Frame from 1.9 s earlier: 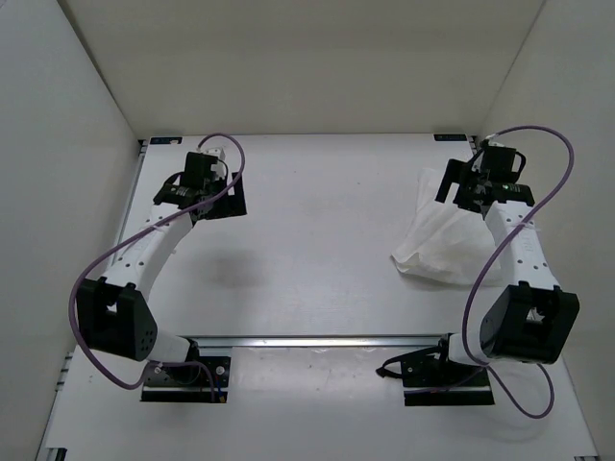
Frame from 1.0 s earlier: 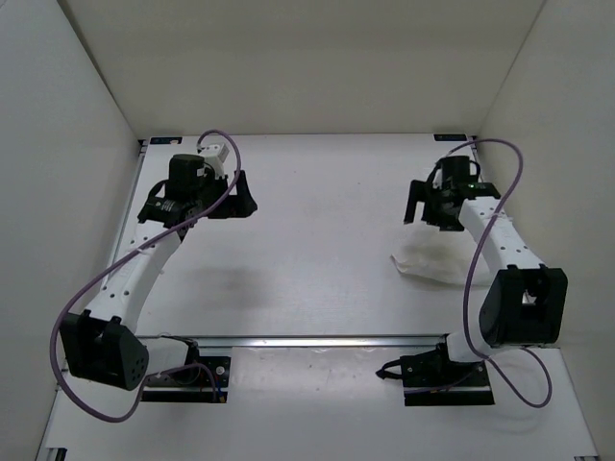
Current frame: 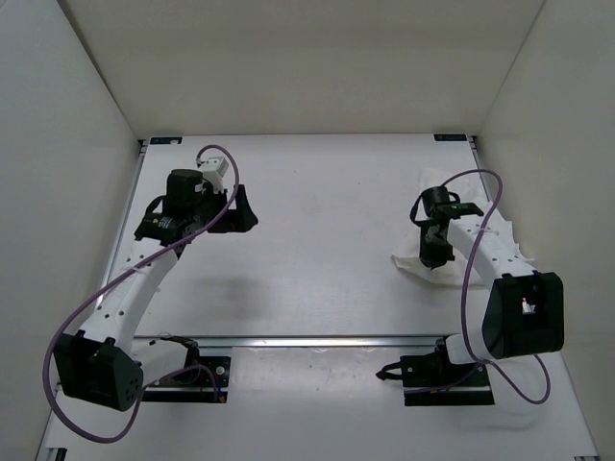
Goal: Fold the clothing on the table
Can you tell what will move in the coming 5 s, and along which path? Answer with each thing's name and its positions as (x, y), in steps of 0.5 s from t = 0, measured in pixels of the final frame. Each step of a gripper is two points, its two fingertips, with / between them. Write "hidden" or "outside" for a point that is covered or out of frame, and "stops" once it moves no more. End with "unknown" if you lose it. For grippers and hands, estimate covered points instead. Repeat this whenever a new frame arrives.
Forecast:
white pleated skirt: (455, 235) (389, 196) (359, 215) (329, 236) (315, 246) (315, 246) (315, 246) (315, 246) (315, 245) (312, 242) (330, 195)
robot's left gripper: (228, 218)/(257, 219) (249, 215)/(274, 218) (225, 200)/(254, 202) (248, 211)/(274, 216) (293, 271)/(313, 269) (320, 276)/(338, 265) (327, 275)/(345, 261) (329, 282)/(345, 267) (345, 267)/(345, 267) (334, 208)/(334, 208) (362, 152)/(362, 152)
robot's right gripper: (430, 266)/(431, 266) (362, 144)/(364, 144) (389, 182)/(391, 181) (373, 244)/(405, 245) (386, 242)/(419, 246) (390, 247)/(423, 251) (396, 249)/(429, 253) (394, 254)/(427, 256) (395, 254)/(428, 255) (387, 251)/(419, 252) (389, 234)/(420, 237)

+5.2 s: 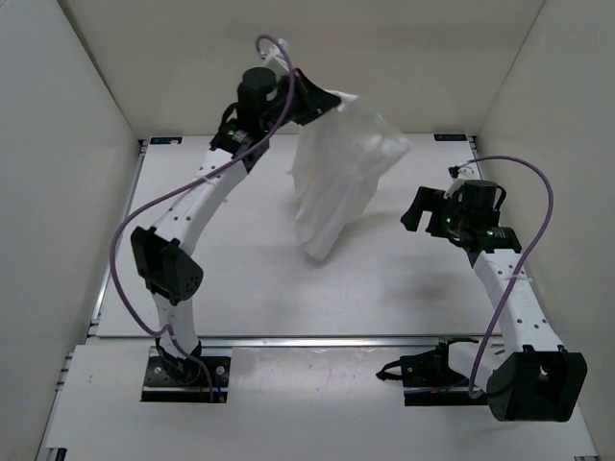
white pleated skirt: (341, 168) (297, 188) (282, 236) (280, 240) (279, 242) (279, 242) (280, 239) (291, 206) (309, 203) (315, 250) (313, 246)
robot's left gripper: (340, 100)/(340, 100) (290, 259)/(290, 259) (280, 287)/(280, 287) (268, 299)/(268, 299) (265, 304)/(265, 304) (265, 304)/(265, 304) (264, 305)/(264, 305) (253, 241)/(253, 241) (259, 154)/(259, 154) (260, 278)/(260, 278) (257, 274)/(257, 274)
robot's right gripper: (402, 218)/(435, 223) (399, 220)/(432, 225) (359, 237)/(386, 239) (342, 225)/(365, 223) (333, 244)/(352, 240) (325, 251)/(340, 247) (336, 257)/(337, 256) (349, 199)/(350, 199) (383, 155)/(384, 155) (376, 271)/(377, 271) (371, 262)/(373, 262)

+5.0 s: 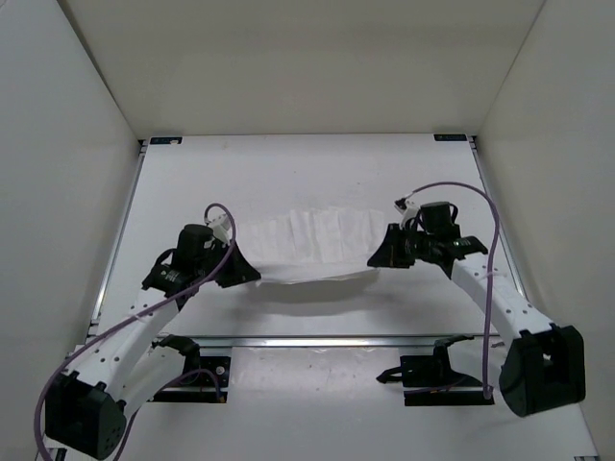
white pleated skirt: (313, 247) (302, 216) (300, 213) (300, 212) (300, 212) (299, 212) (296, 211) (293, 213) (294, 213) stops
robot's left gripper: (257, 274)/(257, 274) (238, 241)/(259, 228) (236, 219)/(256, 208) (247, 222)/(247, 222) (240, 213)/(259, 207) (249, 209)/(266, 202) (249, 203)/(266, 196) (247, 200)/(263, 192) (252, 193)/(267, 186) (261, 195)/(262, 194) (262, 196)/(262, 196)
robot's right gripper: (371, 262)/(373, 262) (355, 195)/(370, 195) (358, 187)/(384, 186) (361, 196)/(382, 195) (350, 188)/(369, 186) (351, 194)/(357, 194) (344, 189)/(345, 189) (344, 195)/(345, 195) (347, 196)/(349, 196) (349, 195)/(351, 195) (348, 194)/(366, 195)

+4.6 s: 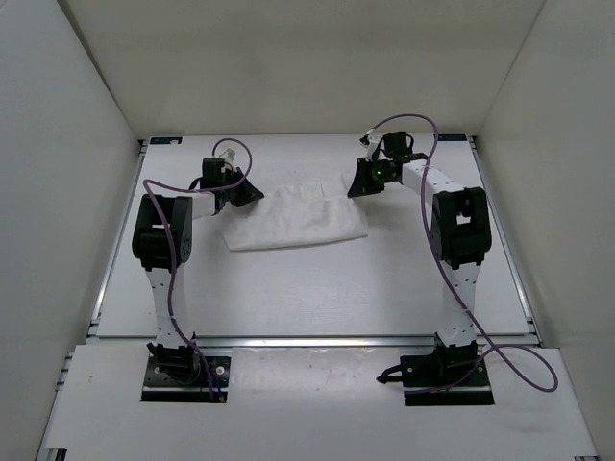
white pleated skirt: (296, 214) (297, 217) (298, 220) (298, 220) (299, 220) (303, 210) (309, 198) (314, 235) (313, 253) (309, 255) (306, 255)
robot's left gripper: (262, 196)/(262, 196) (262, 194)/(262, 194) (262, 195)/(263, 194) (262, 196)/(262, 195) (262, 197)/(263, 197) (257, 186)/(258, 186) (259, 157)/(259, 157) (255, 225)/(255, 226) (256, 230)/(257, 230) (234, 218)/(258, 211) (253, 253)/(253, 253)
robot's right gripper: (349, 195)/(351, 195) (350, 196)/(367, 197) (336, 194)/(350, 194) (341, 198)/(354, 198) (346, 206)/(348, 206) (360, 193)/(361, 192) (363, 160)/(364, 160) (369, 234)/(370, 234) (364, 222)/(367, 221) (364, 199)/(388, 199) (370, 242)/(395, 244)

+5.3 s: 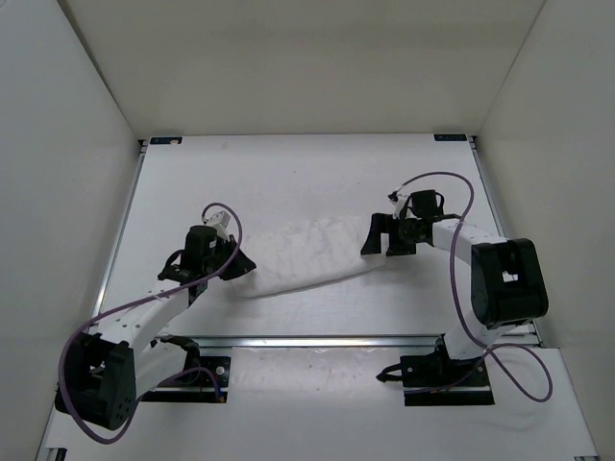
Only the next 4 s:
white pleated skirt: (306, 255) (306, 256) (305, 256) (315, 234) (303, 244) (297, 247) (291, 246) stops
robot's left gripper: (254, 265)/(254, 265) (252, 277)/(252, 277) (254, 280)/(254, 280) (285, 265)/(285, 265) (288, 263)/(288, 263) (283, 264)/(283, 264) (259, 237)/(265, 232) (285, 261)/(285, 261) (261, 266)/(264, 264)
robot's right gripper: (362, 252)/(386, 253) (365, 252)/(376, 252) (369, 249)/(370, 249) (355, 204)/(356, 204) (303, 233)/(304, 232) (281, 242)/(300, 238) (318, 219)/(319, 219) (308, 249)/(309, 248) (320, 241)/(325, 240)

